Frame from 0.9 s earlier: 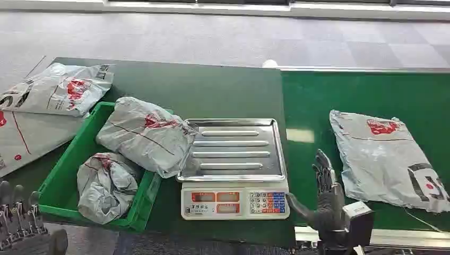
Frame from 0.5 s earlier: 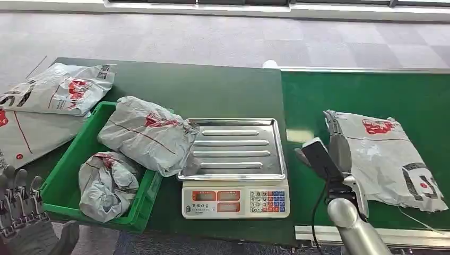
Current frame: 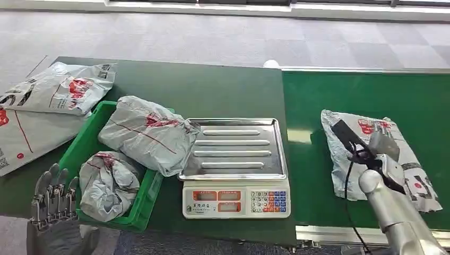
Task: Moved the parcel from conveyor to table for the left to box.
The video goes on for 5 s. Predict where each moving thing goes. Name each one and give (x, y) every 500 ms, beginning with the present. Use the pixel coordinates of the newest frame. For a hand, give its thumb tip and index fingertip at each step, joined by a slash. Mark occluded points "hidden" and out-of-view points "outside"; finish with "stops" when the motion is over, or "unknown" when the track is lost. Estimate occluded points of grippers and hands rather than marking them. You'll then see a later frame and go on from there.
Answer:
large gray plastic mailer with red and black print: (379, 161) (378, 162) (373, 161) (345, 136) (240, 111) (207, 150) (204, 153) (205, 154) (207, 154) (207, 154) (218, 154)
left robot hand: (94, 229)/(75, 178) (103, 225)/(86, 178) (106, 227)/(89, 180) (108, 228)/(91, 180) (116, 225)/(97, 174) (119, 225)/(98, 177) (119, 221)/(92, 173) (122, 204)/(80, 156) (145, 178)/(103, 125) (170, 165)/(145, 111) (210, 166)/(213, 128)
right robot hand: (349, 144)/(376, 123) (362, 176)/(385, 168) (360, 176)/(380, 168) (349, 156)/(362, 138) (279, 144)/(289, 121) (245, 178)/(240, 155) (244, 164)/(236, 137) (252, 156)/(267, 107) (298, 153)/(355, 107) (336, 154)/(413, 126) (342, 157)/(428, 132)

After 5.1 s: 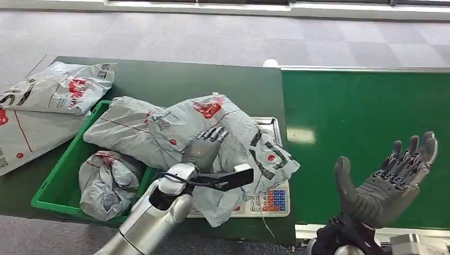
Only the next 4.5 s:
large gray plastic mailer with red and black print: (221, 154) (224, 151) (221, 145) (206, 130) (147, 98) (74, 142) (55, 155) (50, 159) stops
left robot hand: (219, 167)/(228, 132) (225, 166)/(226, 144) (219, 159)/(219, 140) (199, 135)/(190, 119) (125, 116)/(104, 88) (59, 154)/(29, 129) (64, 172)/(20, 138) (54, 199)/(8, 182) (47, 229)/(2, 230) (72, 244)/(35, 220)
right robot hand: (342, 158)/(431, 133) (333, 161)/(421, 135) (331, 166)/(417, 140) (331, 170)/(418, 145) (336, 174)/(422, 152) (337, 186)/(417, 164) (336, 191)/(413, 168) (335, 198)/(405, 176) (320, 208)/(373, 177) (296, 216)/(327, 174)

